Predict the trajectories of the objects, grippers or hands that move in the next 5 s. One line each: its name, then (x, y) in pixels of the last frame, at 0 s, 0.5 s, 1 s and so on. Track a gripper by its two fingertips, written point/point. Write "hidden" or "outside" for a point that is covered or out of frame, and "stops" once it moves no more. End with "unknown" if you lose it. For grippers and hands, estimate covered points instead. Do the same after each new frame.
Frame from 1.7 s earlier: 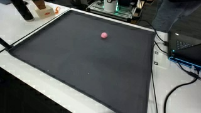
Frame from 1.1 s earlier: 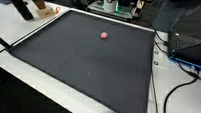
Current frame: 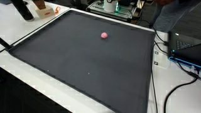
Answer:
wooden roller: hidden hidden hidden hidden (122, 7) (120, 16) (121, 23) (121, 28) (118, 32) (116, 34) (111, 37)
gripper: outside outside outside outside outside outside (127, 4)/(135, 8) (131, 14)/(139, 17) (125, 17)/(133, 20) (119, 18)/(128, 21) (108, 19)/(119, 21)

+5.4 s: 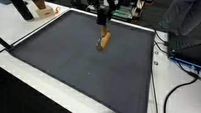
wooden roller: (103, 36) (98, 31) (94, 26) (93, 22) (93, 19) (94, 18) (96, 17) (99, 16) (105, 15) (111, 12) (116, 7)
gripper: (99, 16)/(109, 18) (92, 11)/(101, 13) (90, 7)/(97, 8) (90, 3)/(95, 4) (89, 1)/(94, 2) outside/(96, 1) (93, 0)/(98, 2) outside/(102, 1) outside outside outside

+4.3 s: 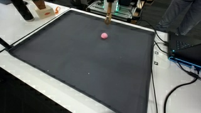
wooden roller: (109, 15) (114, 10) (119, 4) (122, 1) (120, 3) (114, 16) (109, 25) (108, 29) (107, 29) (105, 30) (103, 30)
gripper: outside outside outside outside outside outside (108, 10)/(114, 10) (107, 16)/(113, 15) (106, 18)/(112, 17) (105, 17)/(111, 17) (101, 17)/(107, 16)

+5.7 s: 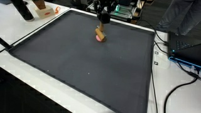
pink dough: (99, 38) (98, 38) (95, 39) (88, 35) hidden hidden (99, 36) (98, 34) (96, 33) (95, 31) (96, 30)
wooden roller: (101, 31) (99, 32) (96, 32) (90, 34) (93, 33) (97, 32) (100, 30) (99, 28) (97, 26) (96, 25) (99, 25)
gripper: (99, 19)/(105, 18) (98, 19)/(104, 18) (94, 19)/(101, 19) (88, 20)/(95, 20) (91, 20)/(97, 19) (94, 18)/(101, 17) (96, 16)/(102, 15) (96, 14)/(102, 13) (94, 10)/(100, 10) (94, 12)/(100, 11) (99, 16)/(105, 15)

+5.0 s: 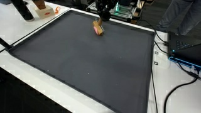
pink dough: (96, 30) (95, 31) (98, 35) (97, 36) (91, 31) (89, 28) hidden (96, 29) (96, 30) (96, 32) (104, 38)
wooden roller: (99, 25) (98, 25) (100, 29) (98, 30) (91, 29) (89, 27) (90, 25) (97, 25) (99, 26) (99, 27) (106, 32)
gripper: (99, 16)/(105, 15) (98, 15)/(104, 15) (99, 15)/(105, 14) (97, 18)/(104, 17) (89, 16)/(95, 16) (86, 14)/(93, 14) (87, 12)/(93, 12) (97, 14)/(103, 14) (102, 20)/(108, 19) (101, 20)/(107, 19) (108, 23)/(115, 21)

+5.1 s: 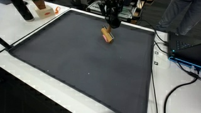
wooden roller: (108, 33) (107, 32) (106, 30) (104, 28) (103, 24) (106, 14) (112, 5) (113, 7) (114, 10) (112, 18) (108, 23)
gripper: (109, 24)/(116, 22) (109, 23)/(115, 21) (99, 16)/(105, 14) (96, 14)/(101, 12) (97, 10)/(103, 9) outside outside outside outside outside (105, 3)/(110, 3)

